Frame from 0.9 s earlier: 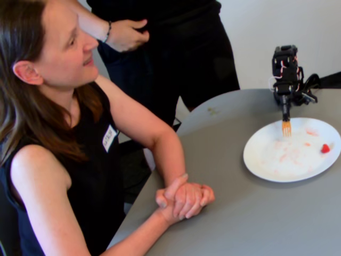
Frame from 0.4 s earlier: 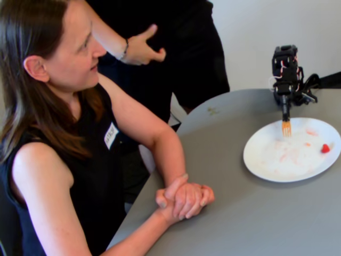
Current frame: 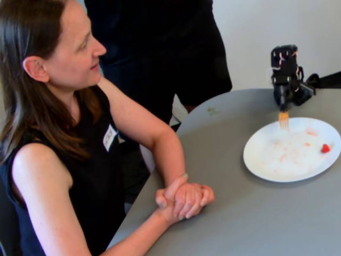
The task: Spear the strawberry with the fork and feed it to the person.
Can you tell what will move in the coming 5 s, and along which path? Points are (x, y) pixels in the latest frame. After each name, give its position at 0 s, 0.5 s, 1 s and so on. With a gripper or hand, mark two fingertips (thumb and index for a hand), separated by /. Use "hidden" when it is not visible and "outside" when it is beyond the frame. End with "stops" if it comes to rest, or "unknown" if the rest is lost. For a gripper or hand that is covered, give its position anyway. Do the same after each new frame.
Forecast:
red strawberry: (325, 149) (325, 149) (325, 149) (325, 149) (318, 140) (310, 130) (302, 119) (246, 42) (202, 16) (163, 23) hidden
small wooden fork: (283, 114) (301, 117) (311, 134) (316, 135) (310, 127) (302, 119) (295, 110) (247, 32) (207, 9) (171, 19) (159, 22)
black robot gripper: (282, 112)/(285, 112) (300, 115)/(303, 115) (310, 133)/(313, 133) (315, 136)/(317, 135) (309, 128)/(312, 127) (301, 118)/(304, 118) (294, 109)/(296, 108) (246, 29)/(248, 32) (208, 6)/(209, 11) (172, 16)/(172, 22) (159, 20)/(159, 25)
standing person's hand with bracelet: outside (130, 94)/(123, 98) (133, 95)/(129, 100) (134, 95)/(131, 100) (133, 95)/(130, 100) (133, 94)/(129, 100) (133, 94)/(129, 99) (132, 94)/(126, 98) (132, 94)/(125, 98) (132, 94)/(125, 98) outside

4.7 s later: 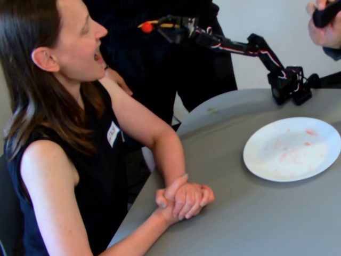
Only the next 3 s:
small wooden fork: (157, 24) (159, 21) (162, 17) (194, 17) (258, 32) (265, 77) (273, 121)
black robot gripper: (158, 22)/(157, 27) (160, 18)/(160, 23) (162, 14)/(163, 19) (194, 15)/(196, 19) (257, 30)/(260, 32) (264, 76)/(267, 76) (271, 119)/(274, 119)
seated person's right-side hand: (163, 206)/(175, 216) (163, 206)/(175, 216) (163, 206)/(175, 216) (164, 206)/(175, 216) (163, 206)/(175, 216) (163, 209)/(174, 217) (165, 213)/(174, 216)

